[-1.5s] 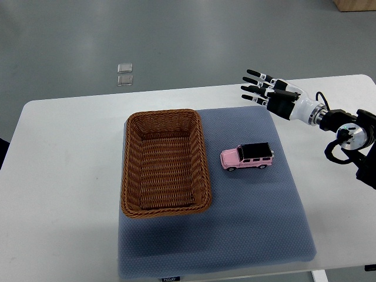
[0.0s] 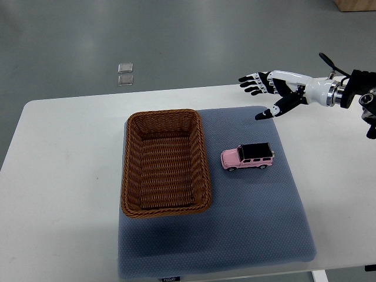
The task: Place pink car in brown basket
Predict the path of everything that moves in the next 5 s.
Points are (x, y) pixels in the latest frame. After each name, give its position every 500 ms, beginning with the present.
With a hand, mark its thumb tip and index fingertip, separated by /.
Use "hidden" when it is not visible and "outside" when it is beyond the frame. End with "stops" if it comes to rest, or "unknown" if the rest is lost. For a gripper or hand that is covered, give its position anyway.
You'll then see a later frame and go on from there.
pink toy car: (247, 156) (247, 156) (247, 156) (247, 157) (246, 157) (246, 155) (246, 149) (248, 127) (231, 122) (190, 137) (150, 153)
right five-fingered robot hand: (256, 118)/(239, 80) (256, 149)/(232, 114) (256, 168)/(228, 136) (255, 168)/(229, 140) (253, 168)/(229, 144) (253, 165)/(231, 146) (253, 159)/(232, 140) (256, 138)/(237, 117) (239, 133)/(219, 111) (201, 147)/(178, 127) (162, 161)/(136, 143)

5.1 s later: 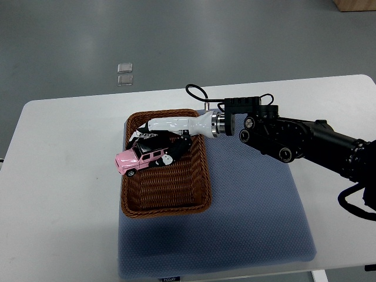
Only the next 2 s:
pink toy car: (142, 156) (153, 171) (163, 182) stops
right five-fingered robot hand: (154, 164)/(128, 146) (163, 162)/(134, 133) (175, 152)/(148, 113) (204, 110)/(191, 76) (242, 92)/(238, 72)

